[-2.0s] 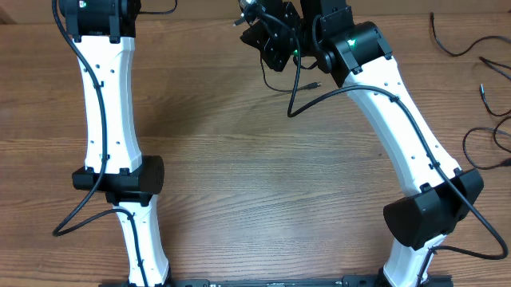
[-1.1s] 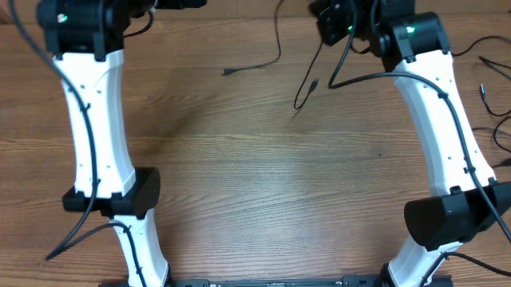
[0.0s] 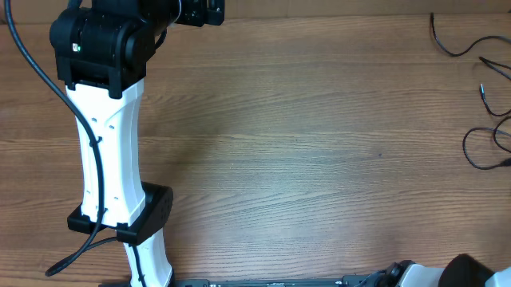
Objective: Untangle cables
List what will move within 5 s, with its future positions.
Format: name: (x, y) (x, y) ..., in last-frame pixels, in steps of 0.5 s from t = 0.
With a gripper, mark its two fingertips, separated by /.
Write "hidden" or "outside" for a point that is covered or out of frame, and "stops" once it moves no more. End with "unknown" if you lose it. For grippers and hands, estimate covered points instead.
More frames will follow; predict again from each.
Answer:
robot's left gripper: outside outside outside outside outside/(235, 0) outside outside outside outside/(59, 91) outside/(54, 138) outside/(55, 138)
robot's right gripper: outside outside outside outside outside outside (420, 10)/outside (371, 82)/(425, 26) outside outside outside

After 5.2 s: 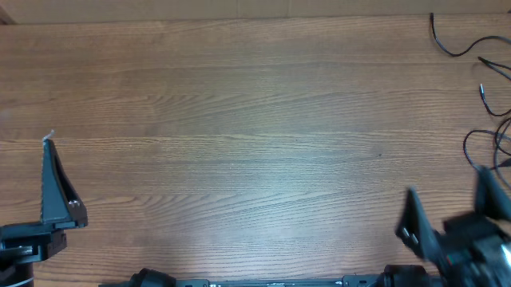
robot's left gripper: outside/(50, 136) outside/(40, 134) outside/(49, 126) outside/(56, 124) (11, 118)/(115, 137) (97, 62)/(180, 86) (154, 135)/(202, 151) (149, 156)/(192, 170) (129, 169)/(173, 169) (120, 173)/(164, 167) (120, 173)/(164, 167)
robot's right gripper: (411, 184)/(475, 162) (383, 153)/(428, 148) (384, 155)/(420, 163) stops

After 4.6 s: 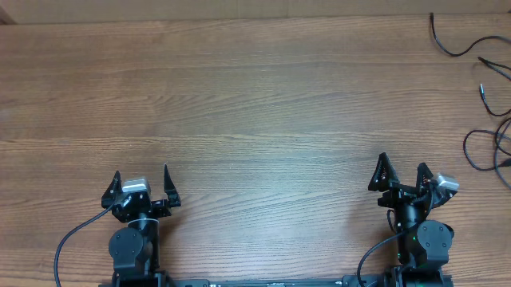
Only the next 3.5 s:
robot's right gripper: (383, 156)/(418, 164) (383, 156)/(418, 164) (380, 157)/(419, 163) (373, 163)/(417, 162) (374, 161)/(418, 160) (377, 160)/(423, 160) stops

